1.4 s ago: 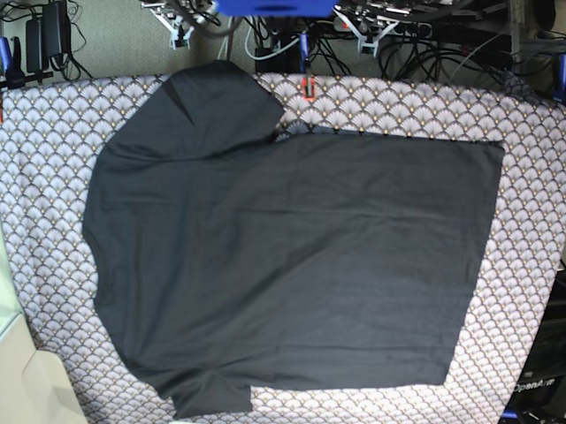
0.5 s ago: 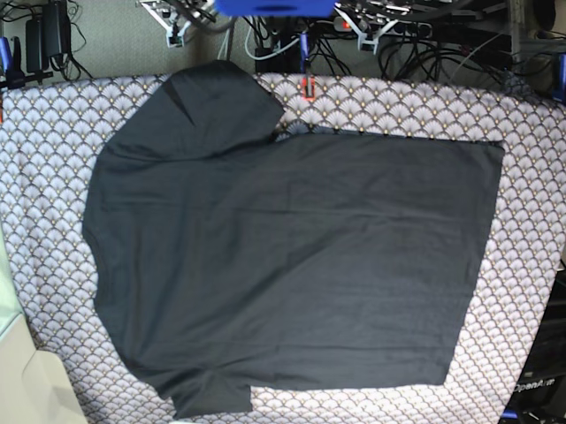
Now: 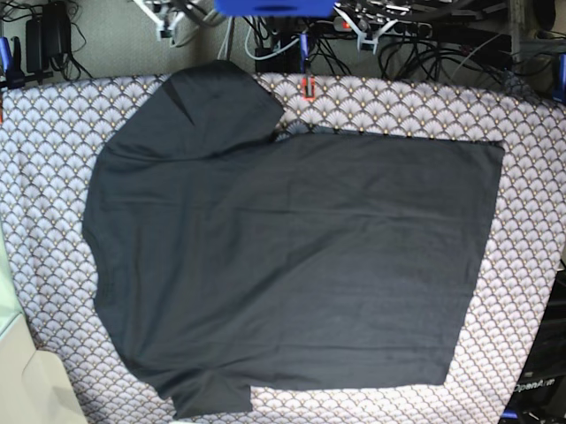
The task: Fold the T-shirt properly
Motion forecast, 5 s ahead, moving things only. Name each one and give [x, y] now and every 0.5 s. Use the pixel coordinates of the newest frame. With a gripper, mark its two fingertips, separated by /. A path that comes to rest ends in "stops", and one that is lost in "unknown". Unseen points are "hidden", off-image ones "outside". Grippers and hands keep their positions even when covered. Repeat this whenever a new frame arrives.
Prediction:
robot's left gripper: [356, 13]/[356, 13] outside outside outside [445, 72]/[445, 72] [489, 134]/[475, 136] [497, 150]/[483, 151] [493, 143]/[480, 145] [507, 139]/[474, 143] [506, 139]/[474, 143] [508, 147]/[475, 151]
robot's right gripper: [179, 5]/[177, 5] outside outside outside [107, 78]/[105, 78] [172, 95]/[164, 99] [201, 91]/[189, 100] [201, 92]/[180, 107] [174, 93]/[153, 102] [162, 95]/[141, 100] [171, 92]/[150, 97]

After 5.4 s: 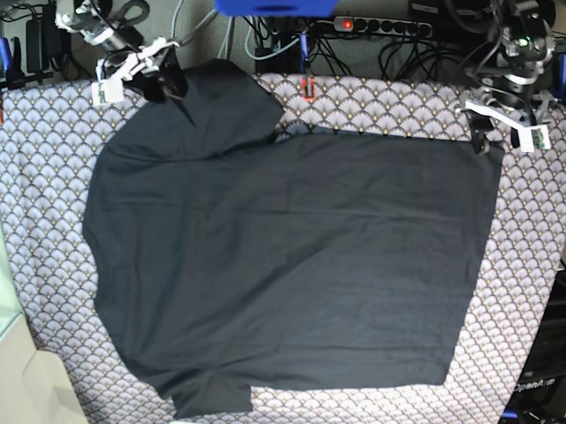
robot's left gripper: [508, 147]/[475, 151] [517, 152]/[484, 158] [505, 143]/[477, 152] [510, 141]/[484, 154] [505, 156]/[480, 169] [478, 166]/[476, 167] [474, 165]/[473, 165] [477, 190]/[476, 190] [476, 213]/[475, 213] [473, 194]/[472, 195] [473, 193]/[472, 193]
robot's right gripper: [187, 91]/[167, 95] [183, 95]/[182, 95] [181, 95]/[180, 95] [181, 95]/[180, 95] [181, 94]/[180, 94] [181, 93]/[180, 94] [174, 110]/[172, 111] [139, 176]/[138, 176] [131, 198]/[130, 199] [147, 151]/[126, 159] [137, 130]/[117, 134]

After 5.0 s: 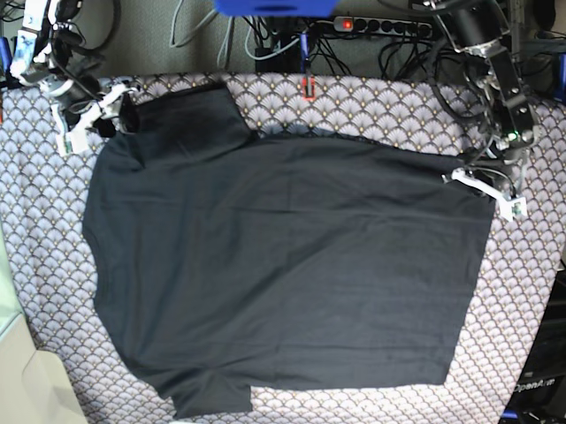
dark grey T-shirt: [274, 252] [274, 252] [274, 252] [275, 253] [275, 260] [274, 277] [273, 287] [272, 292] stops
robot's left gripper: [473, 193]/[472, 193] [473, 193]/[472, 193] [474, 193]/[473, 194] [474, 193]/[473, 194] [485, 222]/[484, 222] [482, 239]/[481, 239] [483, 254]/[482, 254] [482, 257]/[481, 257] [481, 250]/[480, 250] [468, 270]/[467, 270] [468, 287]/[467, 287]
robot's right gripper: [137, 130]/[117, 134] [152, 119]/[132, 122] [164, 115]/[162, 115] [154, 148]/[153, 149] [142, 198]/[140, 199] [120, 258]/[119, 259] [144, 289]/[142, 290] [153, 312]/[152, 313] [169, 332]/[167, 333] [171, 323]/[169, 324] [173, 340]/[171, 341]

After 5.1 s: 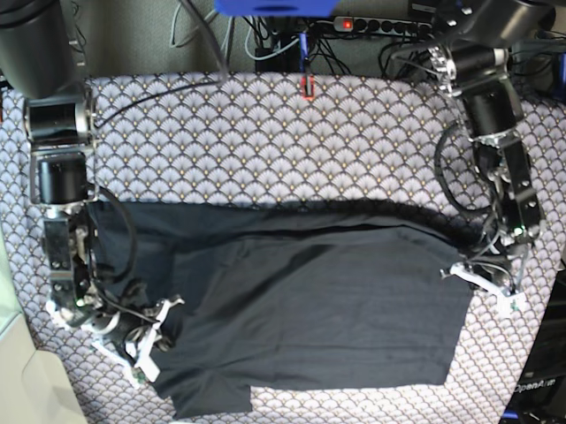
robot's left gripper: [468, 286]/[467, 287] [464, 273]/[463, 273] [468, 278]/[467, 278] [476, 289]/[463, 293] [478, 280]/[464, 285] [481, 239]/[466, 242] [485, 233]/[469, 235] [484, 221]/[468, 223] [509, 223]/[469, 230] [510, 222]/[470, 230] [518, 221]/[478, 230]
robot's right gripper: [172, 342]/[171, 343] [161, 340]/[160, 341] [138, 341]/[137, 342] [141, 344]/[140, 344] [132, 341]/[126, 343] [140, 324]/[132, 328] [98, 241]/[90, 245] [68, 220]/[55, 225] [80, 231]/[54, 238] [105, 217]/[78, 224] [108, 213]/[84, 216]

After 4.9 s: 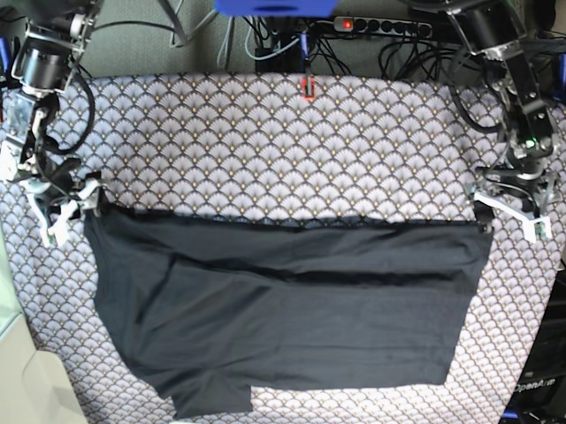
dark grey T-shirt: [273, 303] [273, 303] [273, 303] [273, 303] [273, 303] [273, 303] [276, 290] [277, 262] [275, 230] [275, 223] [274, 217]
robot's left gripper: [518, 221]/[479, 230] [518, 222]/[479, 231] [517, 241]/[479, 253] [498, 233]/[464, 247] [491, 233]/[458, 247] [466, 242]/[464, 243] [469, 223]/[468, 223] [491, 187]/[490, 187] [483, 151]/[481, 151] [484, 135]/[483, 136] [482, 140]/[460, 140]
robot's right gripper: [108, 213]/[83, 216] [101, 219]/[93, 219] [104, 220]/[101, 220] [104, 220]/[102, 220] [104, 220]/[102, 220] [104, 216]/[102, 216] [101, 199]/[98, 200] [79, 178]/[77, 179] [70, 139]/[68, 140] [72, 129]/[69, 130] [77, 119]/[61, 123]

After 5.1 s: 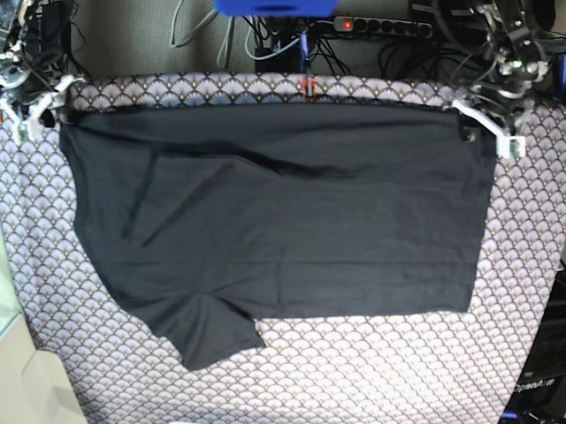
robot's left gripper: [485, 138]/[462, 139] [513, 130]/[491, 134] [540, 127]/[519, 131] [532, 127]/[527, 128] [526, 133]/[526, 133] [527, 133]/[527, 133] [521, 120]/[521, 120] [536, 128]/[520, 131] [553, 216]/[506, 222] [535, 254]/[488, 258] [532, 246]/[481, 248]
robot's right gripper: [71, 119]/[55, 123] [46, 111]/[23, 113] [68, 156]/[34, 161] [106, 148]/[106, 148] [141, 147]/[141, 147] [180, 155]/[180, 155] [168, 229]/[167, 230] [93, 227]/[82, 231] [111, 279]/[82, 286] [146, 313]/[120, 318] [116, 311]/[93, 310]

